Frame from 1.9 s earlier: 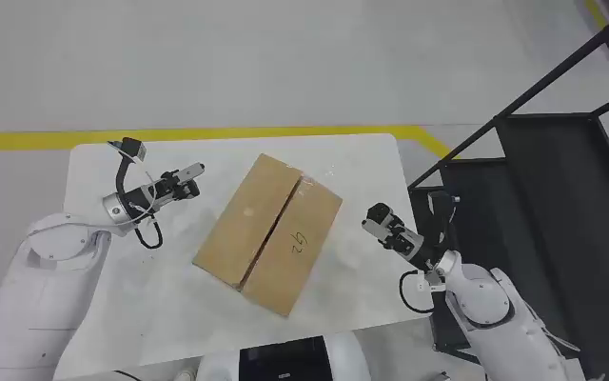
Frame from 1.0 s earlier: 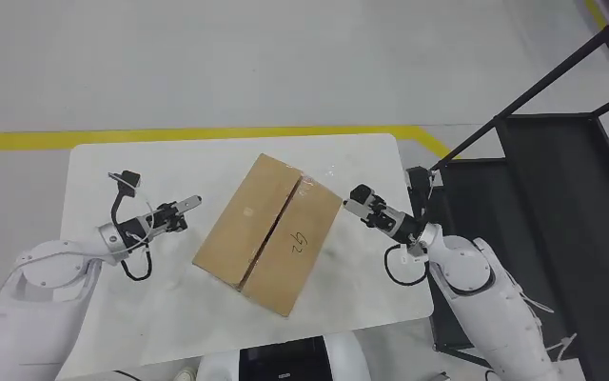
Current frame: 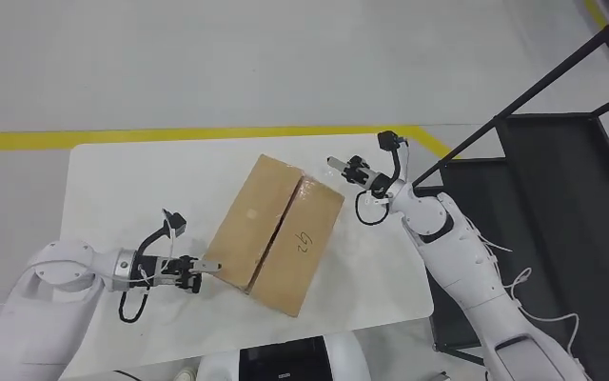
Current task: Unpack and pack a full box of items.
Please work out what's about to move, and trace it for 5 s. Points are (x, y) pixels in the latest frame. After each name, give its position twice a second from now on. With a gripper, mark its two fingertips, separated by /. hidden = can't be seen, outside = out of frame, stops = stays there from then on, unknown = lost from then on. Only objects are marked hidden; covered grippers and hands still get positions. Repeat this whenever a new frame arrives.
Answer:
cardboard box: (274, 235) (275, 238) (268, 242) (259, 226) (257, 223) (256, 227) (255, 229) (255, 229) (253, 231) (249, 240) (250, 249)
robot's left gripper: (208, 281)/(218, 265) (209, 275)/(221, 257) (208, 290)/(217, 275) (205, 247)/(199, 224) (193, 217)/(182, 193) (187, 208)/(179, 183) (169, 195)/(153, 177) stops
robot's right gripper: (327, 160)/(349, 164) (322, 190)/(344, 188) (316, 203)/(339, 199) (314, 217)/(335, 212) (308, 248)/(330, 236) (302, 284)/(323, 265) (325, 250)/(334, 235) (312, 227)/(326, 217) (313, 260)/(318, 246) (326, 326)/(311, 298) (291, 351)/(300, 315)

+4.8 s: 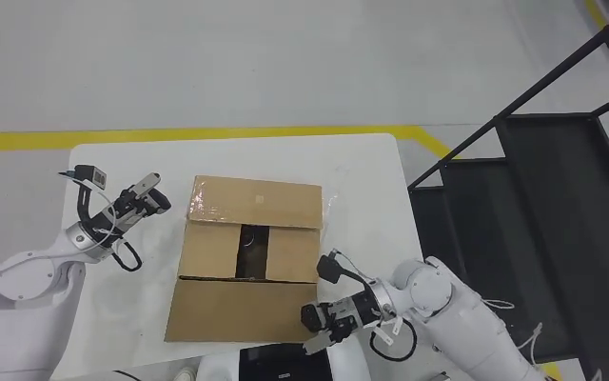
cardboard box: (248, 251) (252, 246) (254, 244) (255, 246) (255, 246) (255, 246) (253, 236) (253, 231) stops
robot's right gripper: (307, 354)/(304, 319) (281, 333)/(298, 298) (287, 318)/(306, 289) (310, 279)/(307, 262) (301, 197)/(305, 218) (297, 170)/(294, 194) (279, 117)/(285, 141) (272, 107)/(294, 131) (271, 116)/(296, 139) (256, 160)/(276, 171) (235, 225)/(267, 229)

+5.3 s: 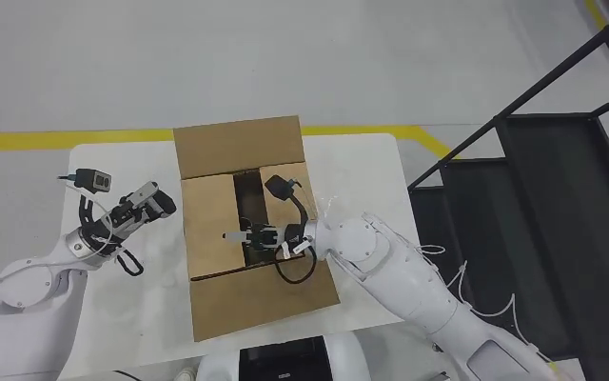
cardboard box: (252, 228) (252, 228) (251, 228) (244, 229) (238, 230) (235, 230) (236, 230) (236, 230) (245, 230) stops
robot's left gripper: (174, 196)/(152, 186) (176, 195)/(152, 183) (167, 196)/(141, 186) (159, 190)/(113, 185) (131, 188)/(51, 204) (134, 183)/(84, 166) (147, 183)/(94, 173) (159, 191)/(134, 171) (176, 194)/(165, 170) (151, 173)/(124, 162) (235, 191)/(242, 192)
robot's right gripper: (224, 236)/(254, 237) (223, 237)/(254, 241) (201, 240)/(237, 245) (155, 270)/(189, 258) (113, 282)/(159, 267) (111, 281)/(155, 266) (119, 272)/(158, 255) (196, 248)/(217, 234) (244, 244)/(253, 231) (254, 233)/(267, 229) (293, 217)/(298, 222)

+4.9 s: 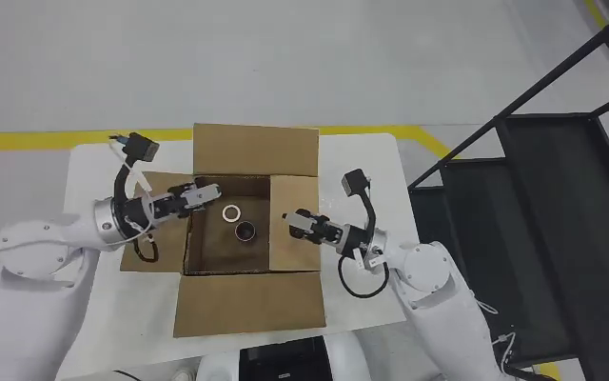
small metal elbow fitting: hidden hidden hidden (281, 242) (281, 242) (281, 242) (277, 240) (268, 236) hidden hidden hidden
robot's left gripper: (217, 189)/(217, 192) (275, 190)/(300, 189) (272, 185)/(298, 179) (302, 194)/(312, 185) (334, 211)/(349, 198) (333, 193)/(347, 180) (265, 167)/(269, 159) (212, 188)/(197, 177) (210, 192)/(190, 182) (203, 190)/(181, 183) (203, 190)/(181, 183)
robot's right gripper: (286, 217)/(292, 221) (305, 219)/(307, 226) (314, 228)/(313, 232) (309, 245)/(307, 241) (315, 262)/(314, 254) (333, 234)/(343, 248) (330, 217)/(344, 241) (300, 199)/(318, 220) (273, 213)/(300, 216) (218, 222)/(272, 207) (217, 221)/(271, 207)

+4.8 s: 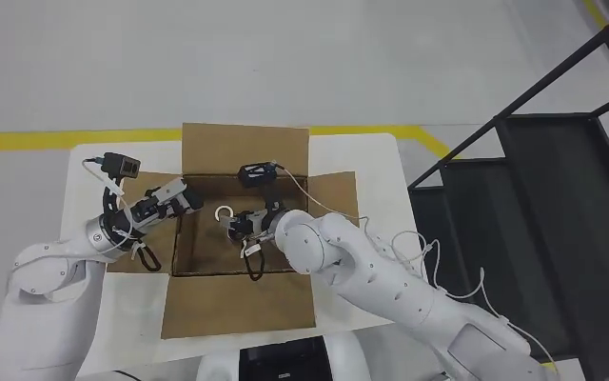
robot's left gripper: (203, 190)/(181, 183) (203, 190)/(181, 183) (203, 190)/(181, 183) (203, 190)/(181, 183) (203, 190)/(181, 183) (203, 190)/(181, 183) (149, 166)/(107, 169) (70, 195)/(17, 192) (76, 195)/(24, 192) stops
robot's right gripper: (217, 221)/(271, 207) (217, 221)/(271, 207) (217, 221)/(271, 207) (213, 236)/(265, 218) (195, 251)/(247, 227) (193, 244)/(246, 226) (203, 231)/(256, 218) (203, 231)/(256, 218) (197, 237)/(250, 221) (197, 240)/(247, 222) (212, 232)/(232, 225)

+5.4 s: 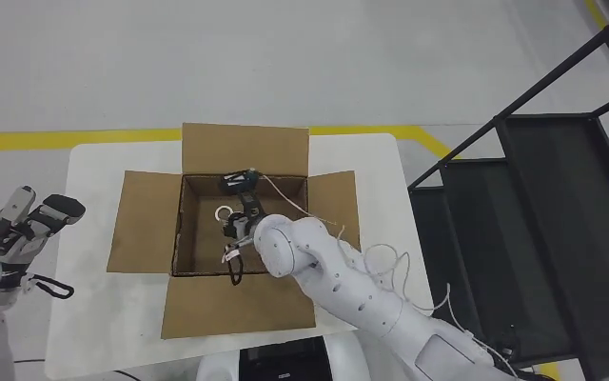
hollow metal cylinder: (233, 227) (290, 217) (358, 208) (384, 207) (376, 210) (376, 213) stops
robot's right gripper: (221, 222)/(242, 216) (290, 215)/(305, 210) (371, 203)/(378, 203) (382, 199)/(394, 205) (376, 201)/(392, 209) (369, 207)/(385, 215) (370, 194)/(410, 218) (341, 182)/(393, 184) (248, 242)/(293, 197) (230, 250)/(270, 202) (230, 250)/(268, 201)

